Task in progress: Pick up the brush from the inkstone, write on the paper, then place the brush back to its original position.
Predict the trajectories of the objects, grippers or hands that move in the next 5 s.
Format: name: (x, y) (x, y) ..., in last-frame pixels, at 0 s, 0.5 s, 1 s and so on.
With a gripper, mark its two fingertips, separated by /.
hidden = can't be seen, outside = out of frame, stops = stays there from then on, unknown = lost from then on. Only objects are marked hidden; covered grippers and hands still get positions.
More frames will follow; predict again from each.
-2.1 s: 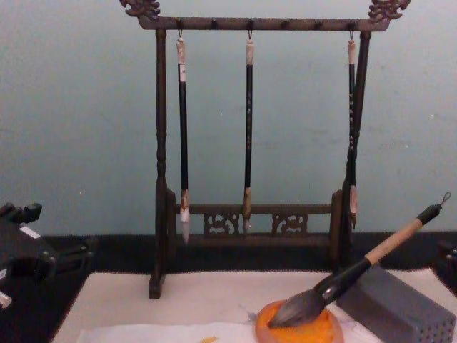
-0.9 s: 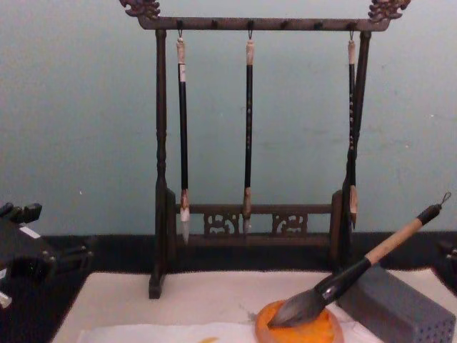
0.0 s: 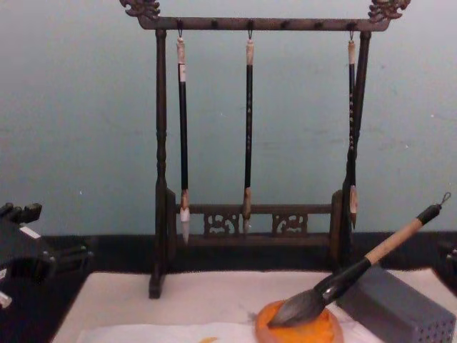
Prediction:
robot's right gripper: (442, 243)/outside (442, 243)/outside (442, 242)/outside (437, 238)/outside (435, 225)/outside (426, 222)/outside (408, 214)/(442, 249) (399, 215)/(430, 252) (389, 215)/(419, 252) (382, 212)/(411, 248) (380, 211)/(408, 247)

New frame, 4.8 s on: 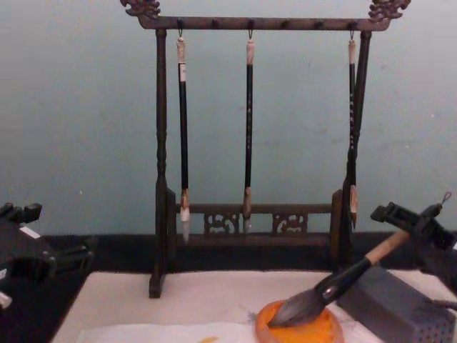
large calligraphy brush with black and wooden handle: (353, 272) (353, 272) (353, 272) (354, 271) (356, 266) (356, 256) (346, 229) (329, 215) (296, 217) (257, 230) (240, 239)
robot's right gripper: (381, 213)/(409, 249) (381, 211)/(409, 247) (384, 216)/(404, 243) (392, 226)/(399, 235) (393, 227)/(399, 234) (395, 204)/(401, 210) (381, 163)/(387, 169) (350, 141)/(358, 145) (307, 141)/(315, 143) (259, 156)/(268, 156) (234, 167)/(244, 166)

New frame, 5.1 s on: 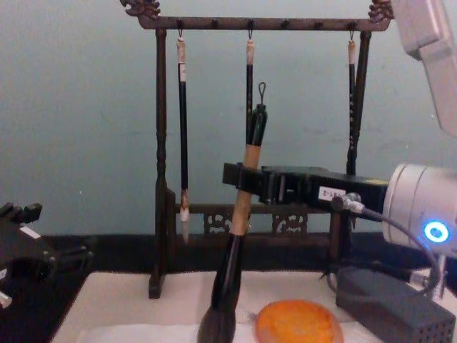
large calligraphy brush with black and wooden handle: (236, 241) (223, 258) (228, 260) (237, 255) (246, 247) (253, 241) (256, 231) (264, 207) (299, 188) (328, 193) (351, 212)
robot's right gripper: (230, 167)/(239, 166) (215, 182)/(225, 180) (220, 184)/(229, 182) (228, 182)/(238, 179) (237, 176)/(247, 174) (244, 171)/(254, 168) (247, 164)/(257, 161) (255, 137)/(265, 134) (304, 109)/(314, 109) (359, 123)/(367, 127) (387, 155)/(392, 162)

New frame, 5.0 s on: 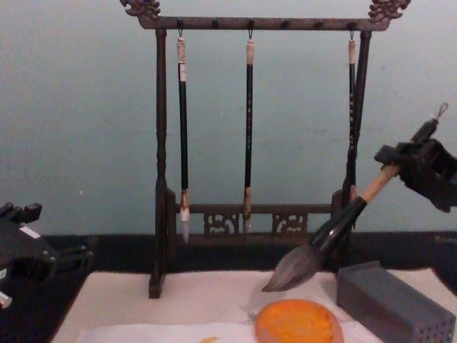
large calligraphy brush with black and wooden handle: (351, 212) (364, 233) (363, 246) (358, 253) (354, 259) (354, 261) (354, 264) (354, 266) (353, 267) stops
robot's right gripper: (387, 155)/(392, 162) (403, 184)/(407, 192) (400, 197)/(404, 205) (394, 204)/(399, 212) (390, 211)/(395, 219) (390, 216)/(395, 224) (389, 213)/(396, 224) (382, 204)/(400, 233) (379, 198)/(405, 239) (412, 210)/(438, 254) (430, 198)/outside

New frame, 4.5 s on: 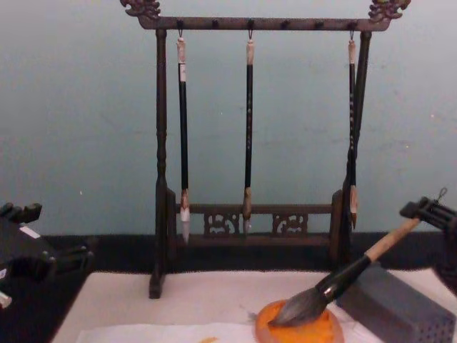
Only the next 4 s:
robot's right gripper: (412, 210)/(438, 254) (430, 198)/outside (403, 210)/outside (392, 236)/(451, 232) stops

